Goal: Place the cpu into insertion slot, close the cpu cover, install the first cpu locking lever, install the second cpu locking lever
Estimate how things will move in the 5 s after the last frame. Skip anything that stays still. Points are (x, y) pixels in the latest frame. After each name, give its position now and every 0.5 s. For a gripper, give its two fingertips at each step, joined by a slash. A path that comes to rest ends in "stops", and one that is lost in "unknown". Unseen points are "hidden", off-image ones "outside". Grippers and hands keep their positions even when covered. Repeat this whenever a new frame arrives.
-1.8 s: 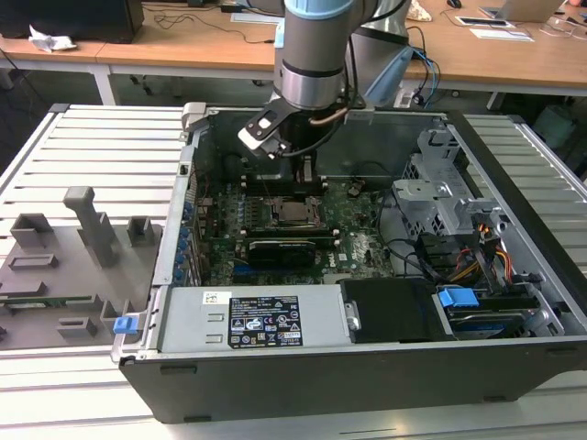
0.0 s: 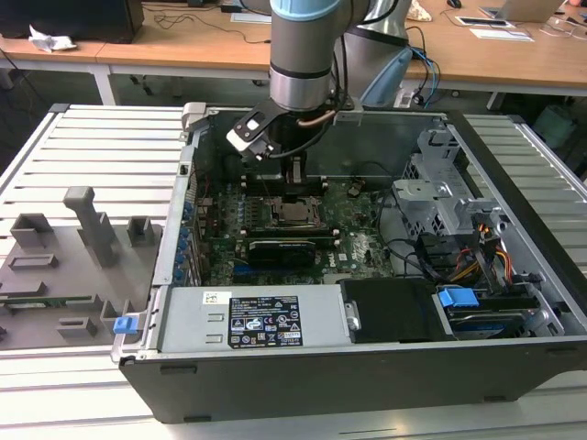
gripper: (289, 203)/(289, 203) (285, 205)/(285, 204) (284, 208)/(284, 208) (284, 213)/(284, 213) (288, 211)/(288, 210) (290, 206)/(290, 205) (298, 206)/(298, 205) (302, 206)/(302, 205) (302, 204)/(302, 204) (302, 203)/(302, 202) (303, 199)/(303, 199)

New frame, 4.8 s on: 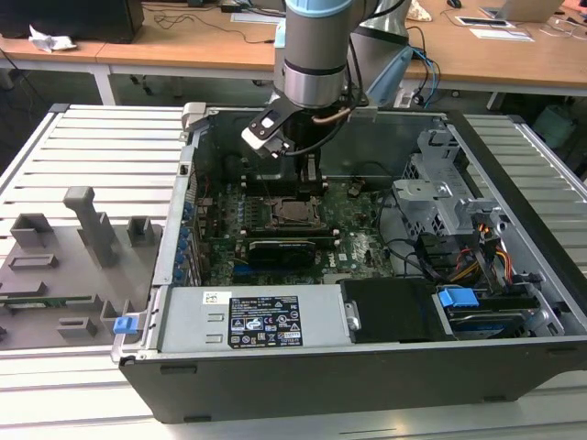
gripper: (303, 201)/(303, 200) (303, 196)/(303, 196) (304, 189)/(304, 189) (305, 186)/(305, 185) stops

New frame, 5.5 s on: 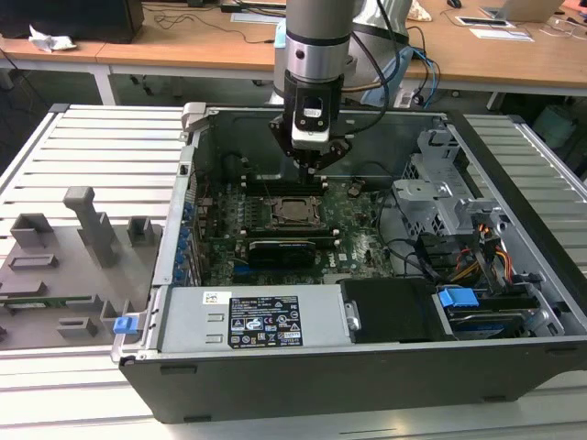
gripper: (306, 184)/(305, 183) (305, 183)/(305, 183) (305, 183)/(305, 183) (305, 183)/(305, 183) (305, 183)/(305, 183) (305, 183)/(304, 183) (304, 183)/(304, 183) (301, 183)/(300, 183) (288, 183)/(287, 183) (272, 183)/(271, 183) (266, 183)/(265, 183)

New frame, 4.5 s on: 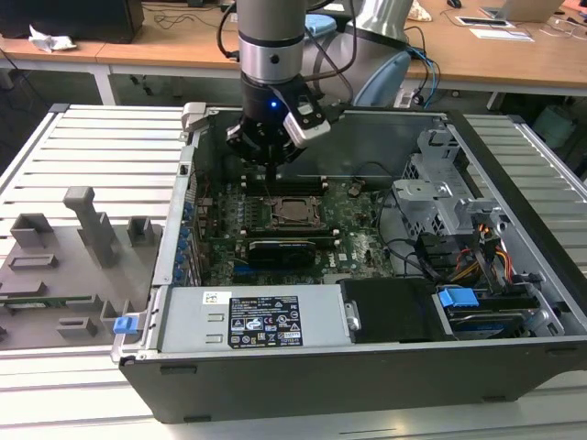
metal CPU locking lever: (264, 185) (264, 185) (264, 185) (264, 185) (264, 185) (264, 185) (264, 185) (264, 185) (270, 186) (276, 187) (283, 188)
gripper: (272, 183)/(271, 183) (266, 183)/(265, 183) (259, 183)/(259, 183) (254, 183)/(254, 183) (252, 183)/(252, 183) (251, 179)/(251, 179) (251, 176)/(250, 176) (251, 176)/(251, 176) (257, 176)/(256, 176) (263, 176)/(263, 176) (269, 176)/(268, 176)

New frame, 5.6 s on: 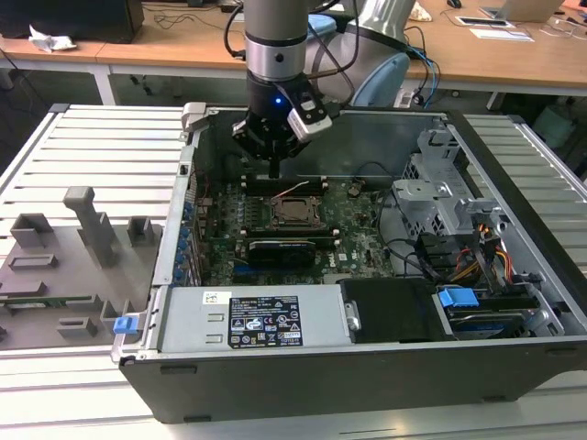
gripper: (274, 177)/(274, 177) (277, 178)/(277, 178) (279, 175)/(278, 175) (282, 180)/(281, 180) (285, 184)/(285, 184) (288, 185)/(288, 185) (291, 186)/(290, 186) (293, 186)/(292, 186) (296, 187)/(296, 187) (298, 188)/(298, 188) (300, 190)/(299, 190)

